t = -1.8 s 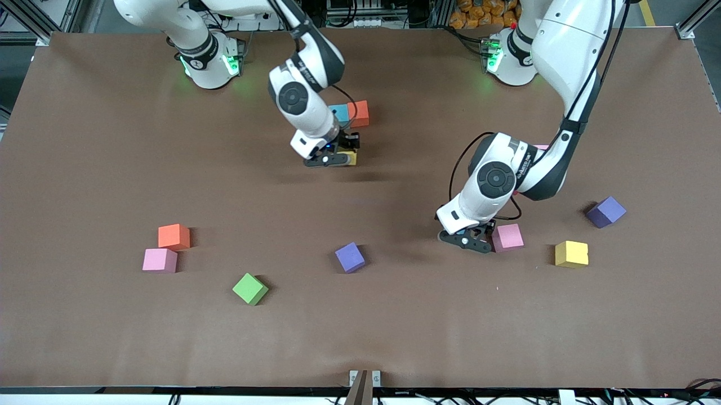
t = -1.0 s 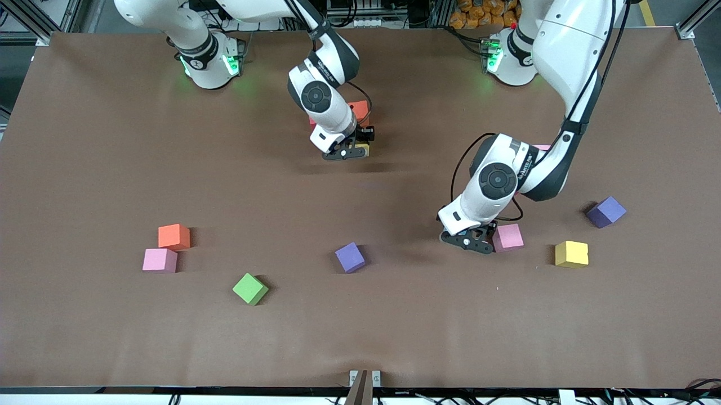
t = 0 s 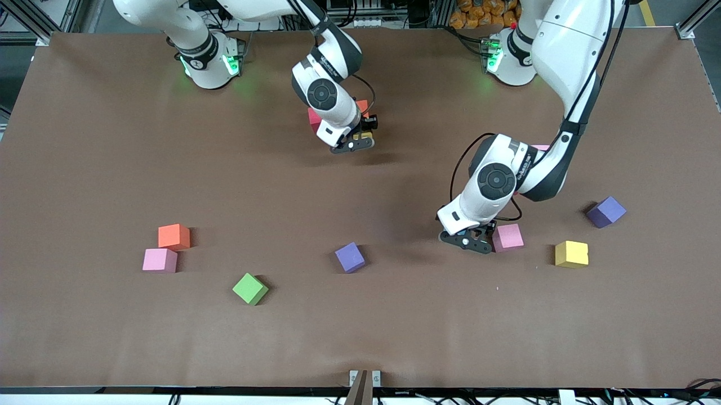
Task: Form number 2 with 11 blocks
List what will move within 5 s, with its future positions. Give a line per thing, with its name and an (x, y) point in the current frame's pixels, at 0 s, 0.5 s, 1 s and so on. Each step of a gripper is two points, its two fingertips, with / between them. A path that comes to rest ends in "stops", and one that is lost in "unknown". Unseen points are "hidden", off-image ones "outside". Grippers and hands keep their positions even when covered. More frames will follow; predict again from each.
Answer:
robot's left gripper: (445, 225)/(475, 233) (445, 225)/(475, 233) (445, 225)/(474, 233) (445, 225)/(473, 233) (449, 227)/(467, 232) (450, 229)/(467, 234) (452, 231)/(469, 235) (457, 230)/(475, 235) (431, 211)/(449, 213) (389, 177)/(407, 176) (375, 167)/(391, 166)
robot's right gripper: (355, 133)/(370, 130) (355, 133)/(370, 130) (353, 136)/(368, 132) (346, 137)/(368, 131) (343, 136)/(369, 132) (348, 131)/(375, 129) (344, 141)/(371, 137) (299, 182)/(329, 177) (259, 228)/(290, 213) (248, 268)/(276, 248) (239, 285)/(265, 264)

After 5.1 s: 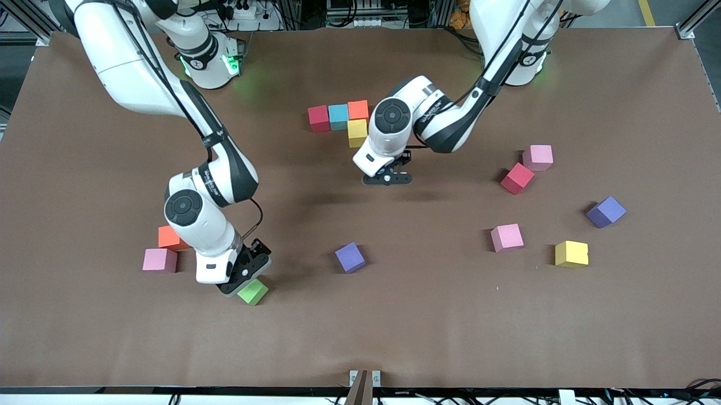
green block: (250, 289) (250, 289) (250, 289) (250, 289) (251, 289) (253, 288) (256, 287) (261, 285) (270, 280) (274, 275) (272, 271)
robot's left gripper: (373, 166)/(390, 165) (365, 157)/(381, 158) (359, 155)/(375, 156) (360, 160)/(376, 159) (354, 157)/(370, 157) (352, 155)/(368, 154) stops
robot's right gripper: (238, 288)/(265, 266) (237, 299)/(262, 277) (240, 302)/(264, 280) (238, 304)/(263, 283) (234, 301)/(259, 280) (241, 297)/(265, 278) (246, 296)/(263, 282) (252, 291)/(266, 281) (261, 286)/(275, 277) (268, 280)/(282, 271) (263, 277)/(278, 269)

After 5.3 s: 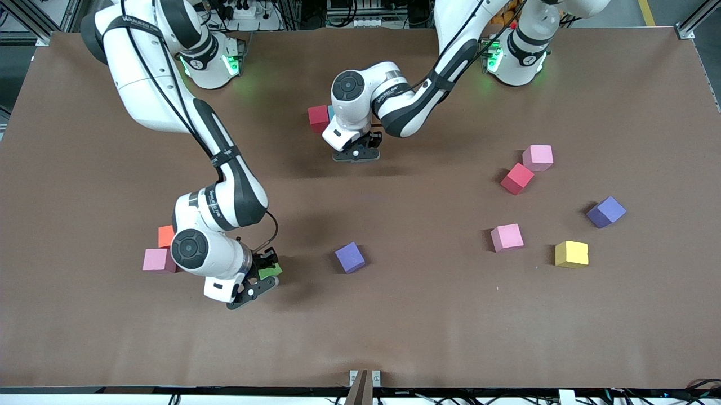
green block: (268, 269) (266, 268) (266, 267) (270, 264) (277, 258) (287, 247) (293, 238) (302, 223) (311, 206) (323, 186) (327, 176)
robot's left gripper: (350, 150)/(366, 149) (350, 150)/(366, 149) (344, 150)/(372, 149) (340, 148)/(369, 147) (362, 161)/(394, 162) (410, 174)/(443, 178) (429, 173)/(461, 178) (435, 174)/(467, 177) (398, 167)/(430, 170) (362, 157)/(392, 157) (389, 180)/(421, 178)
robot's right gripper: (257, 275)/(272, 266) (253, 274)/(268, 265) (256, 272)/(271, 264) (260, 269)/(276, 261) (265, 263)/(281, 256) (279, 251)/(295, 244) (282, 243)/(298, 236) (293, 227)/(308, 222) (297, 211)/(312, 207) (321, 182)/(335, 179) (318, 179)/(332, 173)

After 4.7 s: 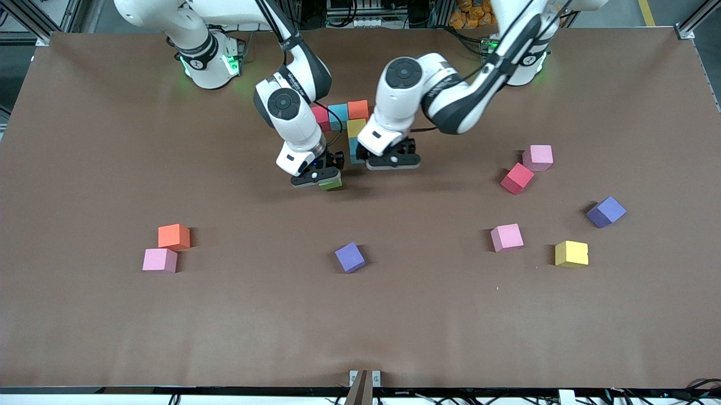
green block: (329, 178) (326, 175) (330, 170) (334, 164) (333, 166) (336, 162) (339, 158) stops
robot's left gripper: (366, 163)/(396, 162) (406, 186)/(438, 185) (432, 195)/(466, 192) (470, 206)/(505, 203) (499, 217)/(534, 213) (506, 228)/(539, 223) (507, 232)/(540, 227) (508, 232)/(540, 227) (506, 232)/(539, 227) (506, 233)/(539, 228) (501, 238)/(533, 234)
robot's right gripper: (321, 178)/(335, 175) (319, 178)/(331, 170) (326, 175)/(332, 162) (337, 165)/(338, 152) (333, 172)/(333, 159) (337, 167)/(337, 154) (339, 163)/(338, 151) (342, 160)/(341, 148) (342, 160)/(341, 146) (340, 162)/(338, 138) (337, 159)/(335, 134)

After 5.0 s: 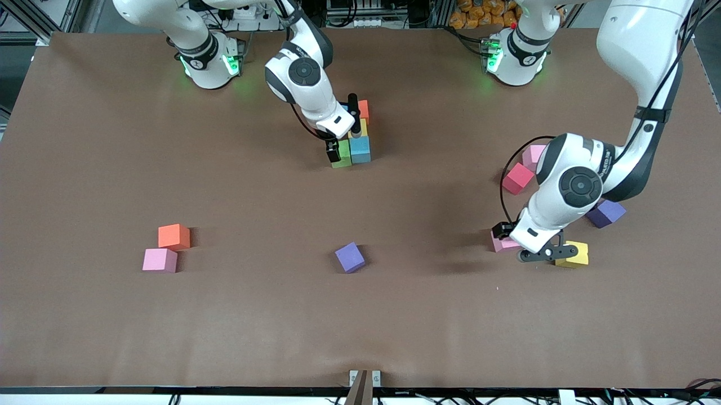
pink block: (507, 237) (507, 237) (507, 237) (507, 237) (499, 240) hidden (397, 200) (349, 170) (317, 152) (313, 146) (314, 146)
robot's left gripper: (501, 238)/(534, 234) (502, 242)/(534, 238) (497, 243)/(528, 238) (492, 243)/(522, 239) (489, 243)/(508, 242) (456, 239)/(476, 245) (385, 192)/(401, 203) (336, 153)/(348, 166) (310, 143)/(321, 156) (306, 139)/(315, 152) (310, 139)/(316, 153)
robot's right gripper: (338, 159)/(335, 134) (334, 154)/(331, 128) (284, 173)/(290, 143) (195, 214)/(216, 186) (145, 239)/(172, 219) (154, 238)/(183, 229) (156, 244)/(185, 237) (149, 247)/(179, 240) (152, 244)/(180, 237) (157, 242)/(186, 234) (166, 242)/(191, 235)

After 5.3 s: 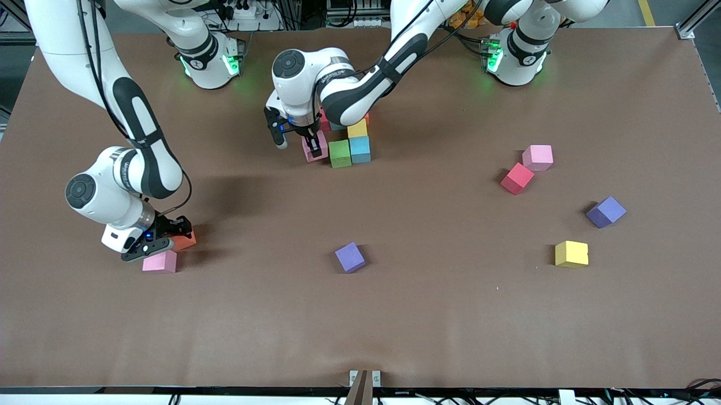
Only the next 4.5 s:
orange block: (180, 236) (181, 236) (188, 236) (195, 234) stops
robot's right gripper: (171, 243)/(189, 236) (171, 243)/(189, 236) (180, 239)/(197, 232) (186, 241)/(203, 234) stops

